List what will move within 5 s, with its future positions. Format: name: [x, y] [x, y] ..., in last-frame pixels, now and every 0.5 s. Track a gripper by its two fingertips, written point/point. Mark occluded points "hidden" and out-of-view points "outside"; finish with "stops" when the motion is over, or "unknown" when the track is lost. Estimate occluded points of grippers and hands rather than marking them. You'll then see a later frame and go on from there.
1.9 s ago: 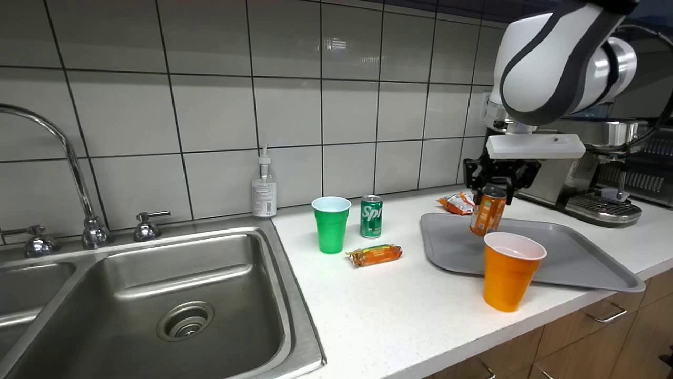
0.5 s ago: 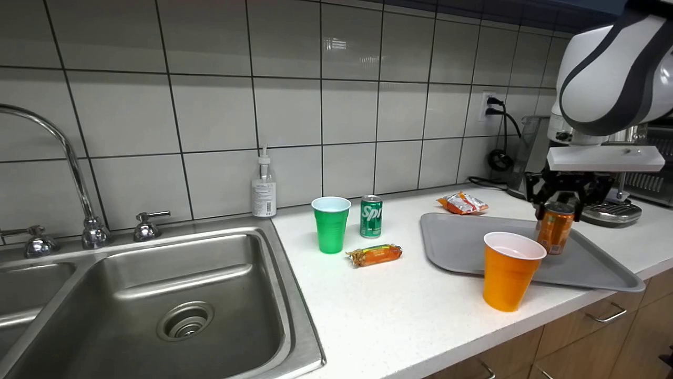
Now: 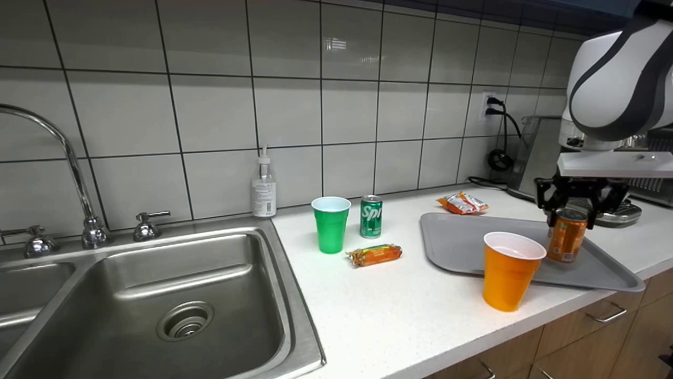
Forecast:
orange soda can: [567, 236] [572, 243] [574, 247] stops
gripper: [586, 226]/[553, 225] [592, 232]/[558, 231] [594, 238]/[559, 236] [606, 235]/[556, 232] [604, 228]/[553, 225] [593, 211]/[543, 210] [572, 197]/[523, 196] [546, 198]/[496, 198] [520, 208]/[470, 208] [504, 221]/[453, 219] [505, 236]/[454, 235]

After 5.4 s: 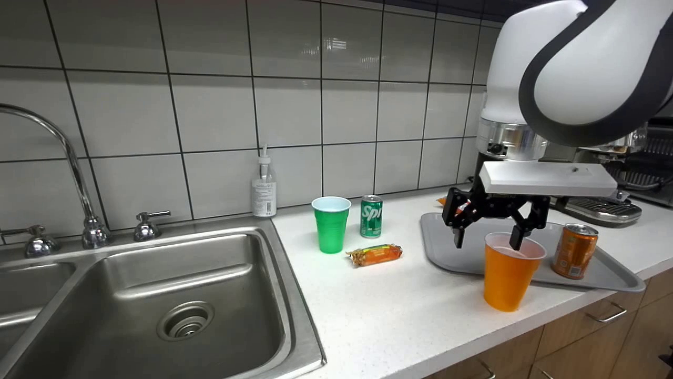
orange plastic cup: [511, 271] [511, 271] [507, 269] [498, 265] [488, 258] [484, 245] [489, 234] [506, 229] [523, 226] [530, 229] [527, 232]
gripper: [510, 245]/[460, 246] [509, 249]/[461, 249] [494, 249]/[459, 249] [475, 245]/[467, 245] [469, 233]/[467, 233] [465, 220]/[463, 220] [470, 208]/[467, 208] [488, 203]/[485, 203] [507, 202]/[504, 202] [513, 207]/[510, 207] [510, 210]/[508, 210]

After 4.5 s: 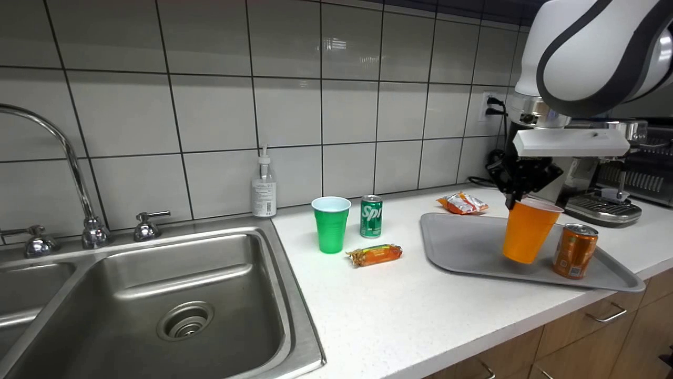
orange plastic cup: [530, 230] [527, 232] [524, 239] [515, 240] stops
gripper: [512, 207]/[510, 207] [510, 210]/[508, 210] [507, 216]/[505, 216] [512, 216]/[491, 216] [515, 207]/[473, 209] [495, 201]/[452, 202] [475, 205]/[431, 206] [460, 211]/[415, 212] [446, 216]/[402, 219] [438, 220]/[395, 223] [427, 228]/[386, 230]

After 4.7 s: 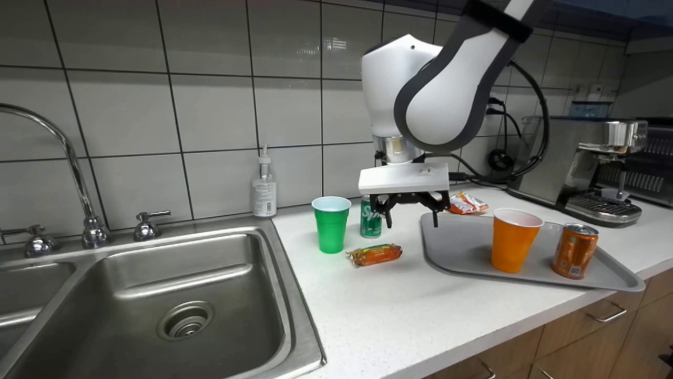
orange wrapped snack bar: [374, 255] [374, 255] [374, 255] [374, 255] [374, 255] [374, 255] [375, 255] [375, 255] [376, 255] [385, 255] [395, 248]
gripper: [434, 223]/[391, 226] [423, 234]/[382, 233] [412, 242]/[374, 236] [406, 247]/[371, 238] [397, 251]/[366, 240] [394, 253]/[365, 241] [392, 255]/[364, 243] [386, 256]/[372, 249] [388, 255]/[376, 250] [397, 257]/[384, 252] [407, 250]/[393, 244]

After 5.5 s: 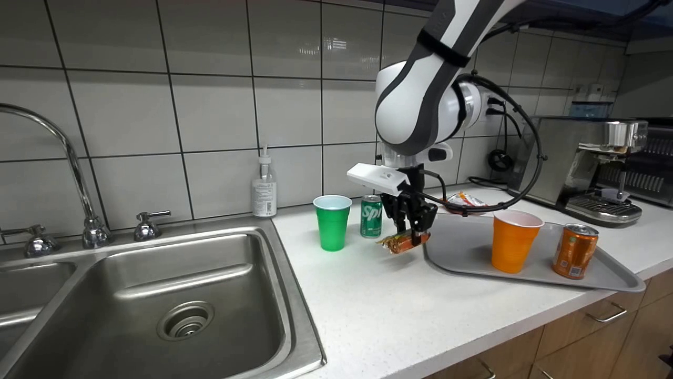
orange wrapped snack bar: [404, 241] [414, 236] [424, 231] [434, 227] [441, 230] [444, 235] [445, 237] [446, 238] [447, 246] stops
gripper: [416, 243]/[403, 237] [427, 238]/[413, 233] [435, 233]/[421, 228] [446, 230]/[431, 225] [454, 231]/[439, 227] [458, 237]/[442, 233] [457, 239]/[441, 235] [457, 239]/[442, 236] [466, 236]/[433, 229] [465, 233]/[430, 225] [463, 226]/[428, 217]

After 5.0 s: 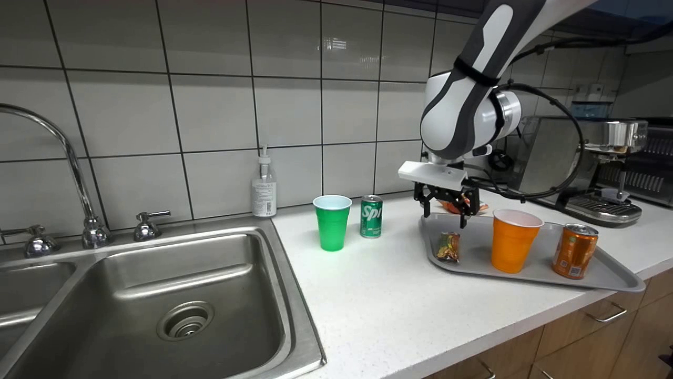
gripper: [463, 226]/[428, 217] [462, 216]/[429, 206] [468, 202]/[435, 192] [478, 193]/[445, 183] [481, 190]/[448, 181] [482, 190]/[448, 181] [482, 193]/[448, 183] [489, 189]/[455, 179] [494, 186]/[461, 178] [489, 187]/[458, 179] [482, 187]/[453, 178]

